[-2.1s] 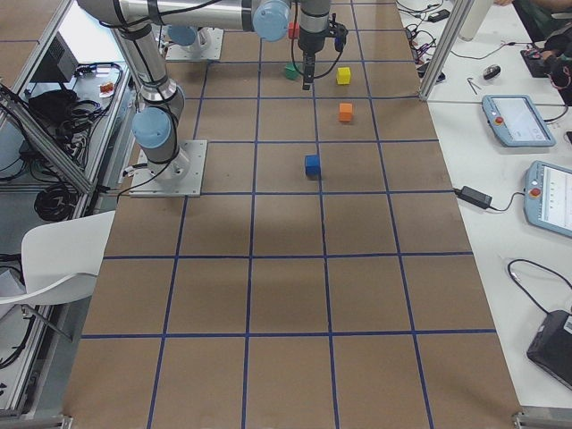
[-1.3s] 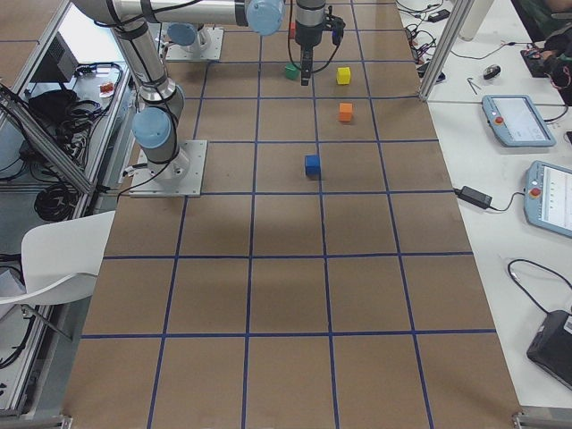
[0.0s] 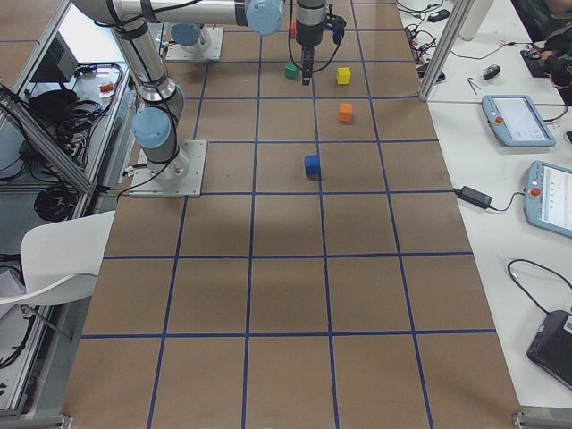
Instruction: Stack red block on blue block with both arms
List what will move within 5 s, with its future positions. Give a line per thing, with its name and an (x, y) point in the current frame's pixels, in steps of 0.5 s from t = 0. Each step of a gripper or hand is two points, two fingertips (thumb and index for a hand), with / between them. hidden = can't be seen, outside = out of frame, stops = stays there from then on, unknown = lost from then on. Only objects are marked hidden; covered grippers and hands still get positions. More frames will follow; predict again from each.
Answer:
red block: (294, 30) (294, 30) (294, 30) hidden hidden hidden (324, 31) (326, 55) (324, 77) (320, 92) (320, 93)
robot's left gripper: outside outside (295, 11)/(293, 22) (293, 20)/(291, 30) (294, 25)/(292, 34) (297, 27)/(296, 33) (319, 24)/(319, 31) (330, 50)/(329, 57) (320, 77)/(321, 84) (320, 85)/(320, 93) (329, 60)/(330, 71)

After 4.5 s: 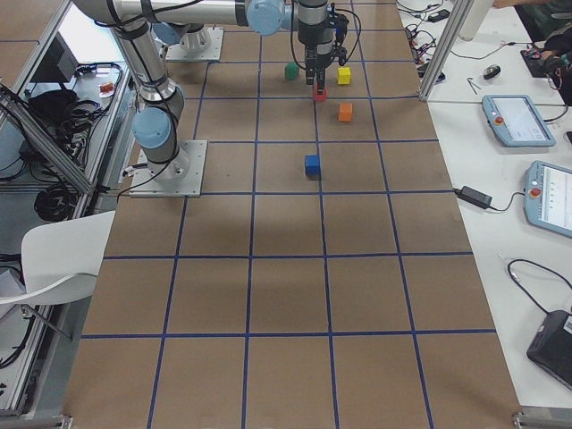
robot's left gripper: (320, 84)/(321, 93) (330, 57)/(331, 68) (324, 9)/(325, 18) outside outside outside stops
robot's right gripper: (310, 66)/(310, 84) (315, 65)/(315, 83) (317, 67)/(318, 86) (322, 65)/(324, 84) (323, 64)/(326, 82) (320, 70)/(324, 87) (318, 78)/(321, 94) (317, 84)/(320, 100) (318, 89)/(319, 98) (320, 81)/(322, 90) (325, 94)/(325, 104)

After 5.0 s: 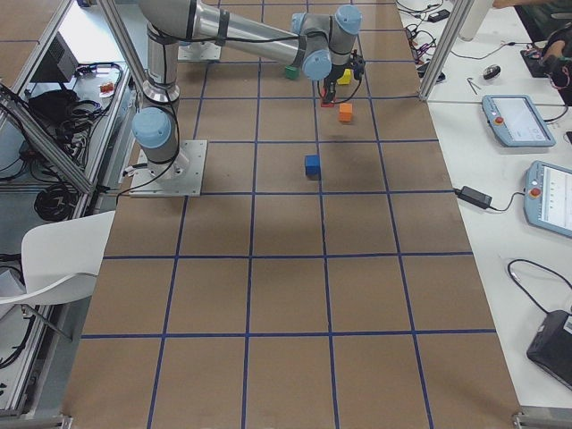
red block: (327, 99) (323, 118) (319, 137) (316, 144) (314, 151) stops
human hand: outside outside outside outside (513, 44)/(502, 43) (510, 43)/(499, 41) (506, 41)/(495, 37) (502, 39)/(491, 34) (503, 38)/(493, 35) stops
robot's right gripper: (325, 92)/(325, 103) (325, 111)/(325, 122) (317, 130)/(318, 142) (312, 142)/(313, 154) (311, 148)/(313, 159) (310, 148)/(311, 160) (309, 149)/(310, 161) (308, 148)/(310, 161) (310, 142)/(312, 162) (317, 123)/(318, 143) (318, 89)/(318, 109)

